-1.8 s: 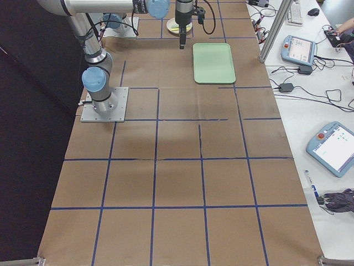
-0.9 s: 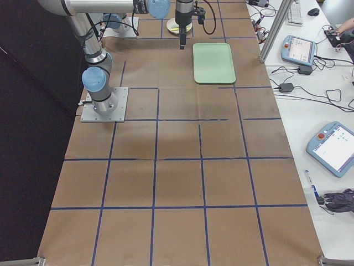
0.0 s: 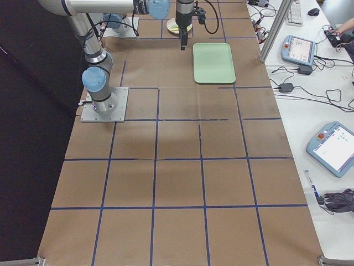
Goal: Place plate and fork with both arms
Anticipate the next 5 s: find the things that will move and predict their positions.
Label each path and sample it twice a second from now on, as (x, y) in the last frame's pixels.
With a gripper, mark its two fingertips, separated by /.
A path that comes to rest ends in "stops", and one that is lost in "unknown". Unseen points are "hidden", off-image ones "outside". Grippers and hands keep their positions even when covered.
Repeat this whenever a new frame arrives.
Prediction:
robot's left gripper: outside outside outside outside/(180, 5) (178, 5)/(178, 9) (181, 10)/(181, 13) (186, 14)/(185, 16) (185, 15)/(183, 18) (183, 18)/(182, 19) stops

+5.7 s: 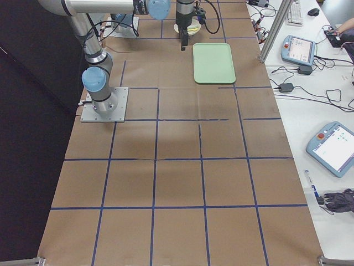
white round plate: (188, 27) (199, 36) (210, 45) (215, 51) (216, 55) stops
yellow plastic fork: (188, 30) (199, 40) (211, 49) (217, 55) (217, 59) (217, 62) stops
pale green spoon: (188, 27) (199, 36) (210, 45) (216, 52) (217, 56) (217, 58) stops
robot's left gripper: (189, 20)/(189, 21) (200, 25)/(200, 25) (212, 37)/(212, 37) (216, 43)/(216, 43) (217, 47)/(217, 47) (216, 47)/(216, 48) (213, 31)/(213, 34) outside/(196, 2) outside outside outside
robot's right gripper: (181, 39)/(183, 50) (181, 39)/(183, 50) (181, 39)/(183, 50) (181, 39)/(183, 50) (181, 39)/(183, 50) (181, 39)/(183, 50) (181, 39)/(183, 50) (182, 39)/(184, 50) (183, 39)/(185, 50) (188, 42)/(190, 53) (200, 39)/(202, 50)

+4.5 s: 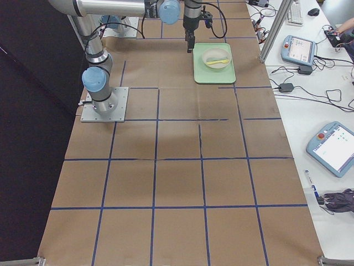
robot's right gripper: (187, 41)/(189, 52) (200, 40)/(201, 50) (209, 37)/(211, 46) (213, 43)/(215, 52) (214, 53)/(215, 58) (215, 59)/(216, 62) stops

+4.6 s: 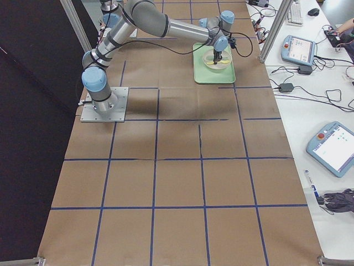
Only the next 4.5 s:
yellow plastic fork: (218, 62) (217, 61) (216, 61) (215, 62) (216, 68) (217, 74) stops
robot's right gripper: (215, 62)/(215, 64) (215, 60)/(216, 62) (213, 54)/(213, 56) (211, 63)/(211, 65) (212, 73)/(212, 75) (214, 75)/(214, 77) (217, 67)/(217, 75) (208, 55)/(209, 65) (189, 46)/(189, 57) (181, 43)/(181, 54)

